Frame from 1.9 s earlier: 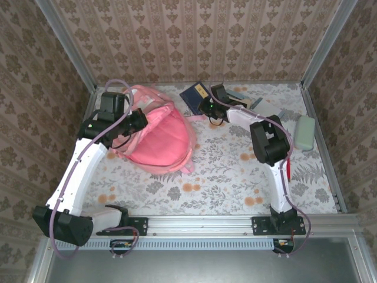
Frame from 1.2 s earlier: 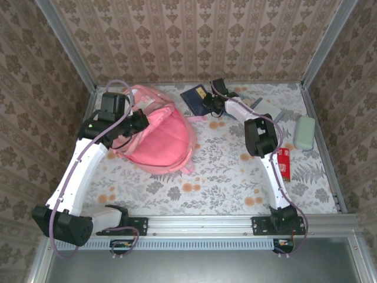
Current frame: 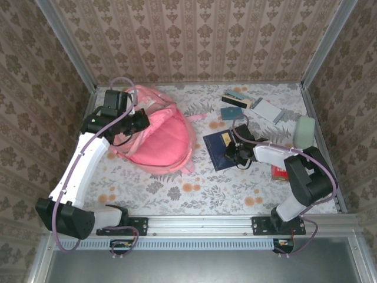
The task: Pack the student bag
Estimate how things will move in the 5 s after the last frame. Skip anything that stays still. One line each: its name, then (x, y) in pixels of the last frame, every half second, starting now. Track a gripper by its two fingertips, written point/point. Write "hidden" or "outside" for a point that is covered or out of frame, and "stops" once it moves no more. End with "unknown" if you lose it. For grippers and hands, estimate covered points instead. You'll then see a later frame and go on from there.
navy book with yellow label: (221, 150) (224, 150) (225, 151) (226, 151) (226, 152) (224, 152) (223, 152) (225, 149) (228, 146) (227, 137) (227, 125)
robot's left gripper: (147, 122)/(147, 122) (153, 124)/(159, 123) (193, 138)/(200, 136) (202, 151)/(210, 148) (204, 155)/(212, 151) (203, 153)/(211, 150) (206, 157)/(214, 154) (213, 150)/(219, 147) (221, 147)/(226, 144) (220, 144)/(221, 144) (218, 122)/(219, 122)
robot's right gripper: (227, 157)/(228, 158) (232, 143)/(238, 146) (233, 147)/(243, 149) (235, 152)/(243, 155) (234, 153)/(240, 156) (233, 156)/(239, 159) (233, 157)/(238, 160) (233, 157)/(238, 160) (232, 157)/(237, 160) (230, 150)/(238, 155) (236, 122)/(239, 131)

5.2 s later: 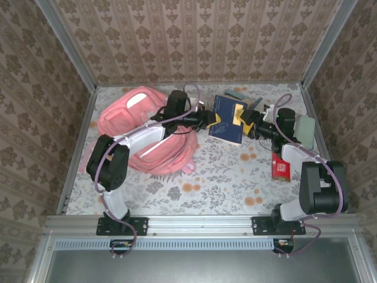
navy book with yellow label: (228, 120) (227, 117) (227, 120) (228, 125) (228, 126) (227, 126) (227, 127) (226, 127) (225, 128) stops
robot's left gripper: (219, 122)/(220, 122) (218, 120)/(219, 119) (203, 125)/(209, 119) (170, 141)/(181, 141) (166, 149)/(176, 153) (174, 149)/(181, 151) (179, 152)/(185, 154) (178, 152)/(185, 154) (177, 155)/(183, 157) (179, 157)/(179, 157) (179, 155)/(179, 155)
robot's right gripper: (237, 116)/(238, 125) (234, 115)/(234, 119) (234, 119)/(234, 120) (236, 123)/(237, 124) (236, 124)/(236, 125) (236, 124)/(236, 125) (235, 125)/(235, 126) (234, 125)/(234, 126) (233, 127)/(233, 128) stops

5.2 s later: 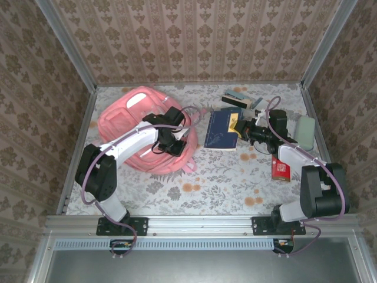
pink backpack: (148, 130) (148, 130) (148, 130) (148, 130) (148, 130) (148, 129) (148, 128) (149, 126) (152, 125) (155, 125) (157, 127)
navy book with yellow label: (222, 130) (221, 130) (221, 130) (220, 131) (210, 133) (200, 135) (193, 136) (188, 133) (181, 126) (164, 119) hidden
robot's left gripper: (179, 155)/(179, 155) (178, 154)/(181, 155) (180, 154)/(180, 154) (179, 154)/(183, 156) (179, 155)/(179, 155) (174, 141)/(174, 141) (165, 114)/(165, 114) (159, 108)/(159, 108) (160, 105)/(160, 105) (164, 98)/(164, 98) (171, 103)/(171, 103)
robot's right gripper: (230, 128)/(231, 129) (230, 128)/(230, 129) (230, 128)/(230, 129) (229, 128)/(229, 129) (228, 129)/(229, 130) (216, 134)/(216, 135) (196, 130)/(196, 131) (198, 134)/(199, 135) (185, 119)/(186, 120) (164, 117)/(165, 118) (158, 117)/(160, 120)

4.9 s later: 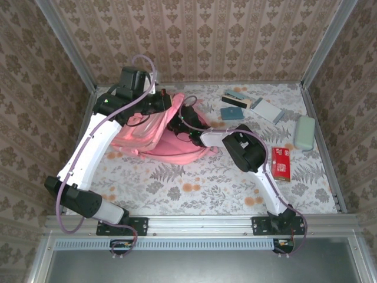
white notebook with grey ends: (267, 111) (267, 111) (267, 111) (267, 111) (267, 111) (267, 111) (267, 111) (267, 111) (267, 119) (250, 137) (238, 147)
robot's left gripper: (171, 103)/(171, 103) (170, 104)/(170, 104) (170, 104)/(170, 104) (170, 104)/(170, 104) (164, 104)/(164, 104) (163, 105)/(163, 105) stops
robot's right gripper: (160, 118)/(161, 120) (158, 121)/(162, 127) (162, 127)/(162, 127) (162, 129)/(164, 130) (183, 119)/(187, 122) (232, 114)/(249, 122) (257, 105)/(272, 117) (256, 98)/(270, 110) (256, 105)/(270, 117) (240, 128)/(254, 141) (238, 132)/(254, 142)

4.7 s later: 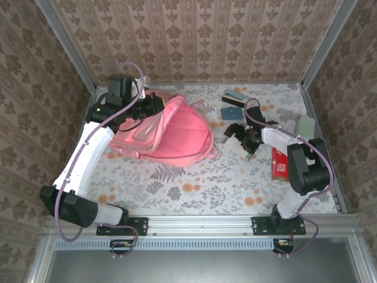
robot's right gripper: (228, 136)/(243, 148) (240, 129)/(256, 137) (238, 143)/(252, 149) (231, 156)/(246, 161) (226, 149)/(245, 156) (222, 148)/(241, 155) (222, 148)/(240, 155) (232, 151)/(251, 158) (232, 151)/(252, 155) (232, 152)/(252, 153) (233, 155)/(254, 155)

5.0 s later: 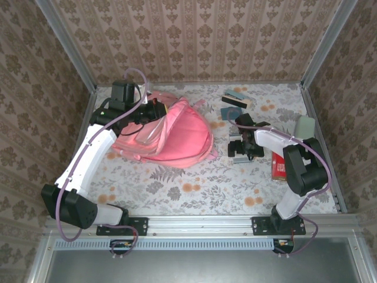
white notebook with grey ends: (242, 148) (242, 149) (234, 146) (229, 144) (228, 148) (228, 155) (229, 156) (229, 156) (229, 156) (229, 156) (226, 153)
robot's left gripper: (166, 111)/(166, 111) (167, 111)/(167, 111) (166, 109)/(166, 109) (165, 105)/(165, 105) (165, 105)/(165, 105) (166, 110)/(166, 110) (179, 114)/(187, 114) (214, 132)/(220, 133) (220, 144)/(226, 145) (220, 144)/(225, 145) (218, 137)/(224, 137)
robot's right gripper: (233, 155)/(254, 155) (234, 158)/(253, 158) (233, 153)/(250, 153) (220, 141)/(237, 139) (223, 150)/(240, 149) (222, 158)/(242, 157) (233, 161)/(245, 164) (240, 166)/(248, 174) (241, 165)/(247, 173) (238, 162)/(245, 171) (231, 157)/(237, 165)

